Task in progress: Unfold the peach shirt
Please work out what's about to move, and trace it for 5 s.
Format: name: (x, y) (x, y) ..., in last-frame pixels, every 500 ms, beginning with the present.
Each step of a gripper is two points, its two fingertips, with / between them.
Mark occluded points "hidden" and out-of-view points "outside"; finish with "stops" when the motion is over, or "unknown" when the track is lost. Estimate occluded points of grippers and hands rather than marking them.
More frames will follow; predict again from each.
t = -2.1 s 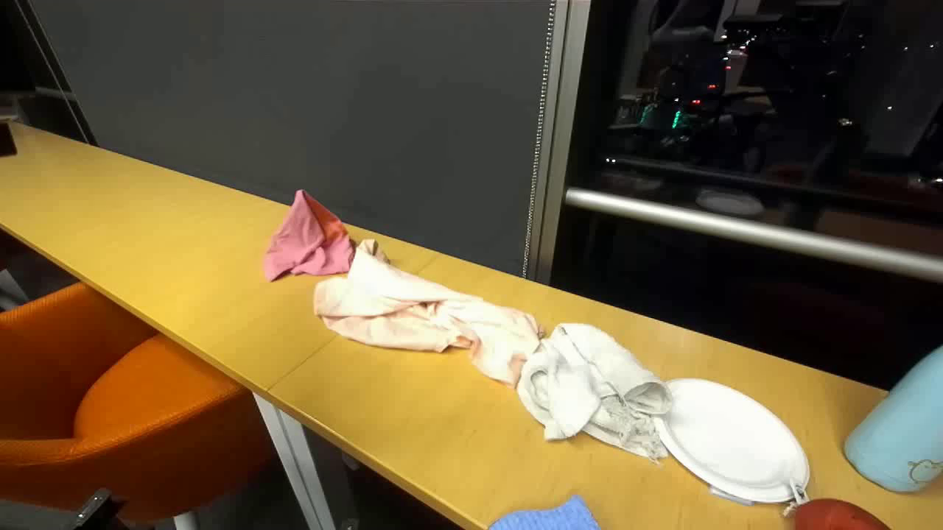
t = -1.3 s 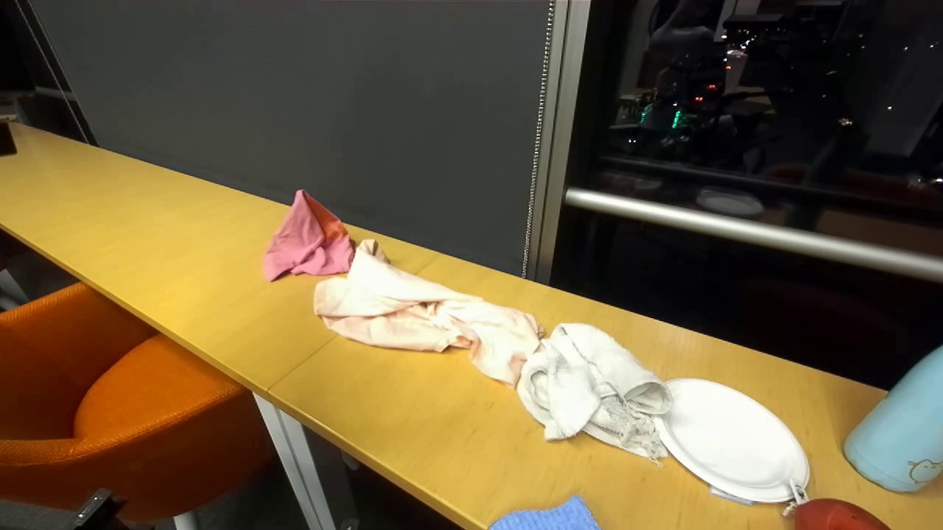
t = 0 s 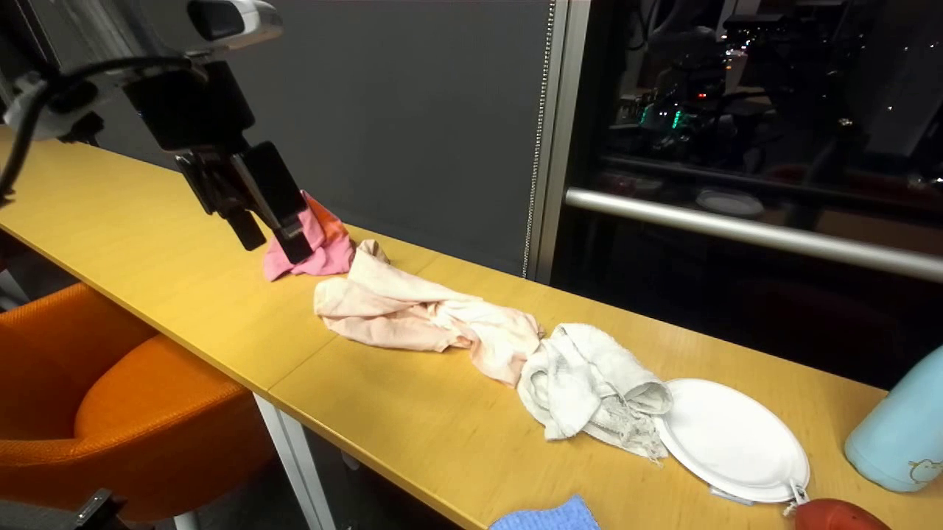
gripper: (304, 256)/(262, 245) (399, 279)/(362, 257) (407, 286)/(377, 264) (390, 297)/(363, 275) (390, 310)/(364, 287) (393, 316)/(367, 293) (390, 317)/(374, 302) (382, 311)/(381, 310) (384, 293)/(383, 292) (380, 251)/(380, 251) (349, 226)/(349, 226)

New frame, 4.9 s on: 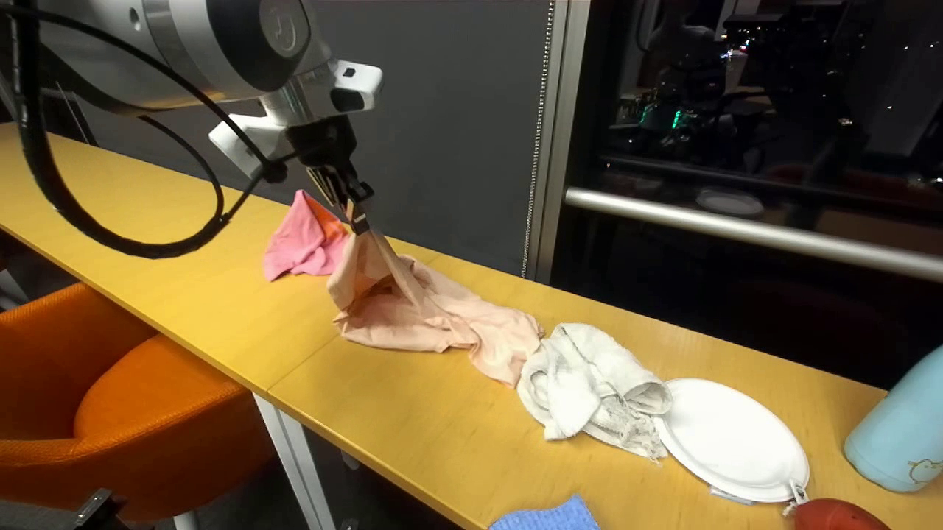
peach shirt: (424, 309) (389, 319) (362, 334) (342, 344) (290, 364) (199, 323) (242, 375) (341, 389) (434, 408) (466, 412) (469, 409)
blue sponge: (547, 527) (547, 527) (547, 527) (547, 527) (547, 527) (547, 527) (547, 527) (547, 527) (547, 527) (555, 518) (574, 499)
gripper: (362, 230)/(362, 230) (292, 236)/(292, 235) (219, 281)/(219, 280) (208, 310)/(208, 310) (122, 278)/(122, 277) (95, 169)/(94, 169) (271, 193)/(270, 193) (434, 237)/(434, 237) (560, 241)/(559, 241) (587, 231)/(587, 230) (531, 204)/(530, 204)

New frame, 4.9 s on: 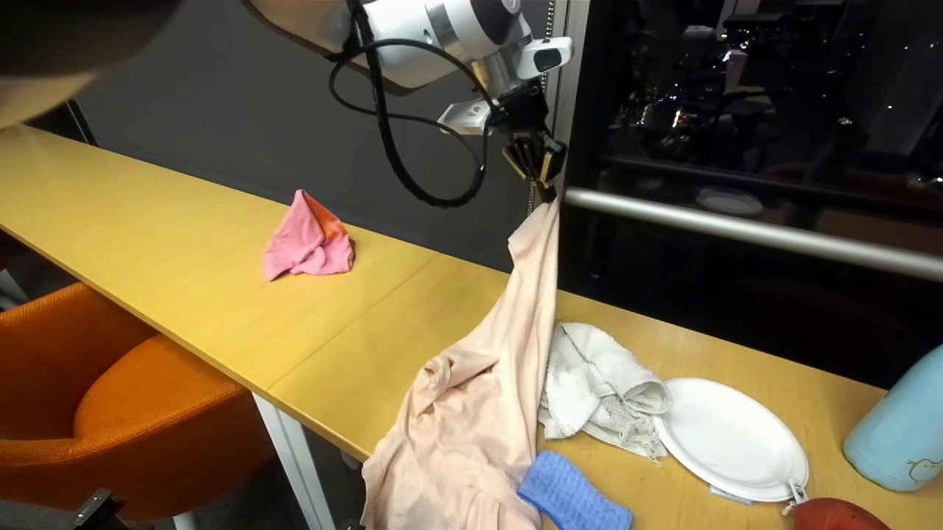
peach shirt: (470, 405) (466, 419) (464, 424) (464, 424) (464, 424) (464, 424) (464, 424) (464, 424) (464, 424) (460, 423) (452, 422)
gripper: (551, 200)/(551, 200) (514, 219)/(502, 214) (513, 181)/(479, 178) (466, 180)/(424, 175) (437, 216)/(390, 210) (407, 297)/(358, 285) (419, 464)/(377, 426) outside outside/(464, 470) (513, 508)/(482, 448) (506, 500)/(482, 443)

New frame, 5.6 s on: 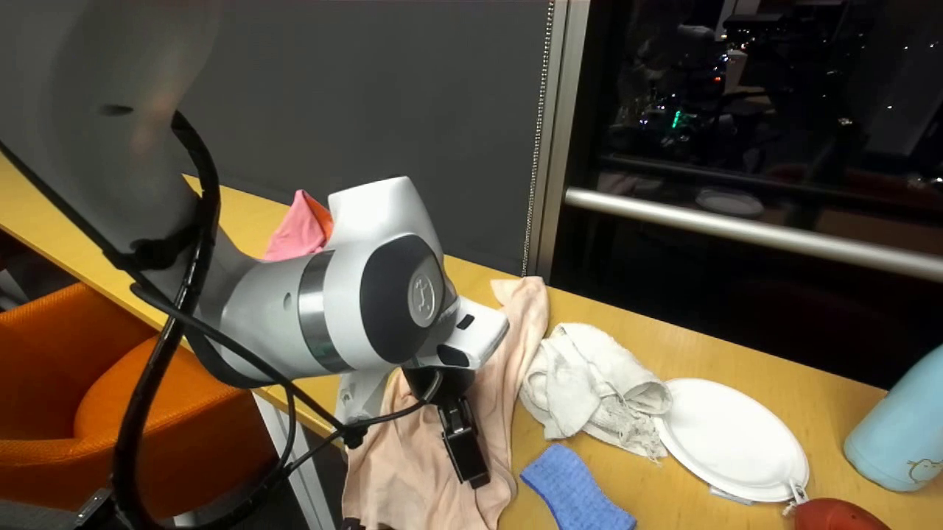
peach shirt: (442, 421) (420, 383) (408, 352) (404, 339) stops
gripper: (482, 480)/(465, 427) (459, 423)/(443, 381) (433, 369)/(417, 338) (402, 337)/(386, 310) (378, 338)/(362, 312) (355, 333)/(338, 309) (418, 346)/(398, 321) (438, 343)/(415, 318) (429, 335)/(407, 312) (413, 343)/(391, 321) (412, 347)/(398, 332)

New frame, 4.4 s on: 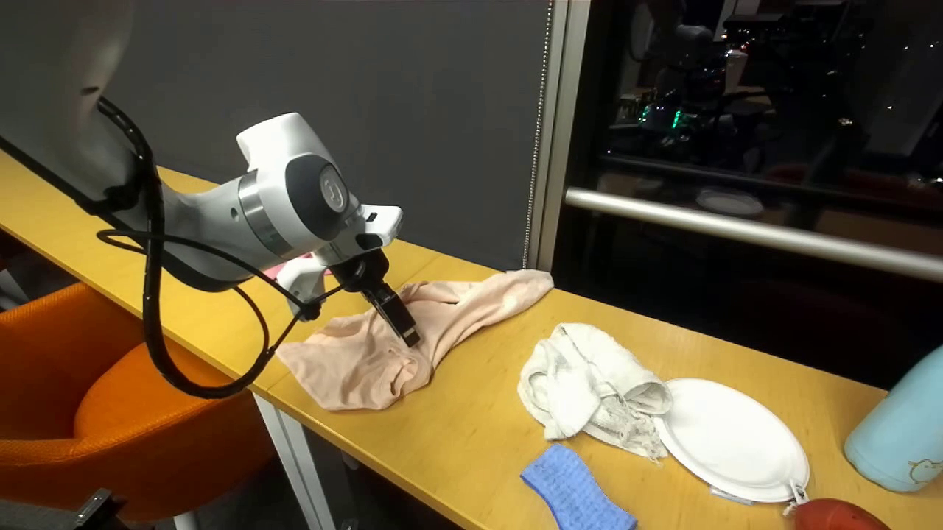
peach shirt: (404, 339) (404, 339) (404, 339) (404, 339) (405, 340) (414, 357) (426, 404) stops
gripper: (414, 340)/(392, 318) (412, 347)/(396, 331) (408, 338)/(404, 334) (411, 324)/(410, 324) (420, 325)/(420, 324) (467, 388)/(467, 388) (509, 457)/(503, 449) (490, 475)/(472, 434) (451, 382)/(437, 341) (462, 352)/(450, 320) (455, 371)/(446, 338)

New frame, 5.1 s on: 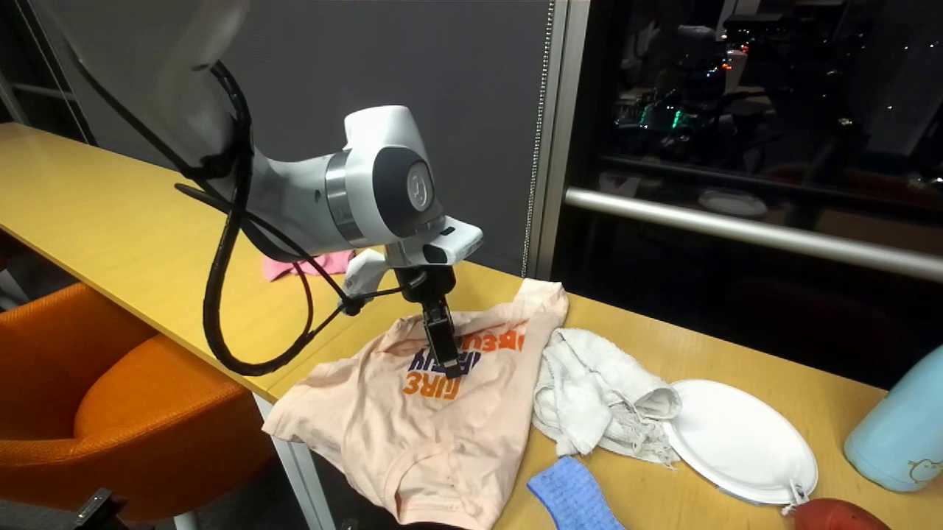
peach shirt: (429, 406) (429, 406) (429, 406) (429, 406) (429, 406) (430, 407) (431, 404) (430, 393) (424, 378) stops
gripper: (456, 374)/(447, 341) (460, 361)/(450, 330) (458, 341)/(447, 314) (451, 316)/(440, 293) (451, 328)/(441, 306) (445, 336)/(441, 327) (443, 316)/(442, 314) (444, 276)/(443, 275) (439, 261)/(438, 260) (448, 256)/(443, 251) (446, 223)/(434, 211)

